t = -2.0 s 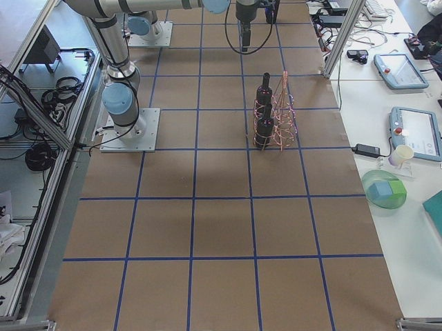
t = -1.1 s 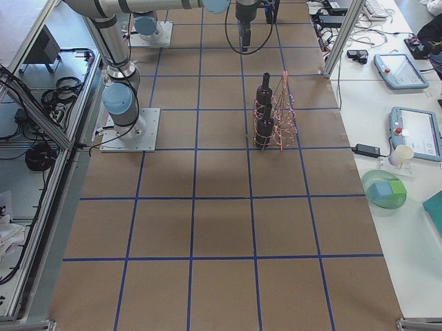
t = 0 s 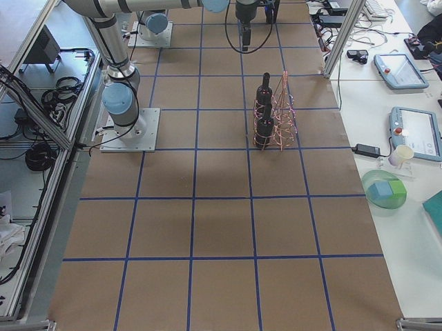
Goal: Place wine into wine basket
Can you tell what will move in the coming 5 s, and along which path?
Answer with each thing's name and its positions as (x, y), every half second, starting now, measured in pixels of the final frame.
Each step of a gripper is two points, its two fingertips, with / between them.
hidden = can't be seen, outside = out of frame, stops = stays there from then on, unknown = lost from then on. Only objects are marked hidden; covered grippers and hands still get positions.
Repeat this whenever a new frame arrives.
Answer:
dark wine bottle: (272, 11) (272, 11) (272, 11) (272, 11) (269, 12) (266, 13) (255, 19) (235, 32) (238, 39) (242, 46) (245, 49)
robot's left gripper: outside outside outside outside outside outside outside (251, 14)/(251, 18) (249, 20)/(250, 24) (255, 26)/(256, 30) (257, 30)/(256, 34)

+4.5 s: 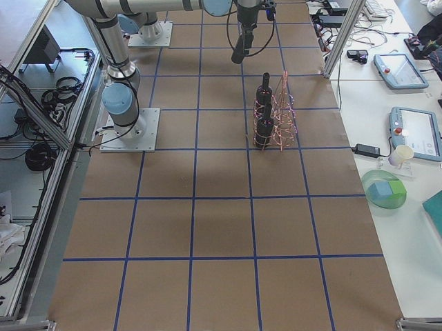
dark wine bottle: (242, 46) (244, 49) (247, 52) (247, 54) (244, 56) (241, 56) stops
robot's left gripper: (256, 25)/(256, 29) (256, 30)/(256, 34) (259, 32)/(258, 36) (256, 35)/(255, 39) (253, 36)/(253, 40) (252, 37)/(252, 41) (251, 35)/(250, 44) (250, 30)/(249, 41) (249, 13)/(248, 23) outside/(248, 2) outside
robot's right gripper: (245, 40)/(246, 54) (245, 41)/(246, 55) (245, 41)/(246, 55) (245, 41)/(246, 55) (245, 40)/(246, 55) (245, 41)/(246, 55) (245, 40)/(246, 54) (245, 41)/(246, 55) (246, 41)/(247, 55) (246, 37)/(248, 50) (246, 26)/(248, 39)

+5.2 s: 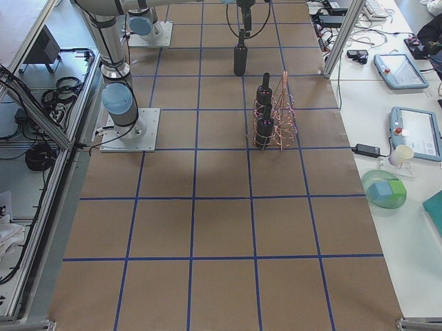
dark wine bottle: (240, 56) (240, 56) (240, 56) (241, 55) (242, 53) (241, 51) (235, 48) (232, 51) (233, 65) (241, 76) (253, 84)
robot's right gripper: (246, 24)/(248, 37) (248, 26)/(248, 38) (246, 32)/(244, 42) (243, 35)/(242, 43) (243, 37)/(242, 41) (243, 30)/(243, 34) (236, 22)/(236, 26) (231, 24)/(233, 29) (232, 39)/(235, 44) (242, 54)/(246, 59) (254, 63)/(259, 68)

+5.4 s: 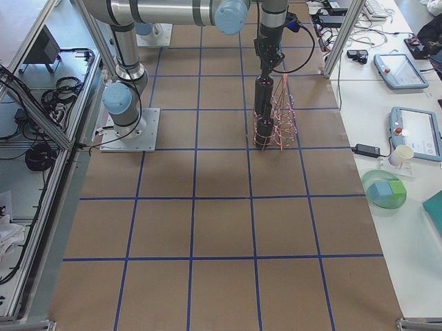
dark wine bottle: (264, 91) (266, 94) (267, 97) (269, 100) (270, 101) (269, 103) (268, 105) (267, 108) stops
robot's right gripper: (263, 69)/(268, 73) (269, 73)/(274, 77) (268, 76)/(274, 80) (269, 78)/(275, 82) (270, 80)/(276, 84) (271, 84)/(277, 88) (271, 87)/(276, 91) (269, 90)/(275, 94) (269, 92)/(275, 97) (269, 94)/(274, 98) (261, 75)/(274, 86)

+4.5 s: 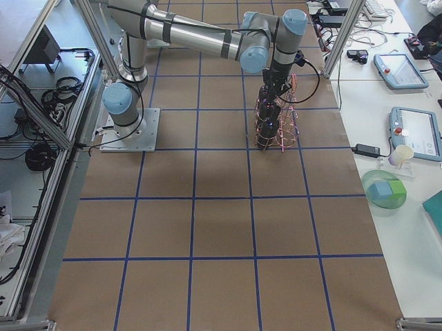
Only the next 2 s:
robot's right gripper: (269, 94)/(274, 98) (263, 78)/(274, 87) (250, 57)/(258, 71) (242, 42)/(241, 58) (238, 35)/(237, 50)

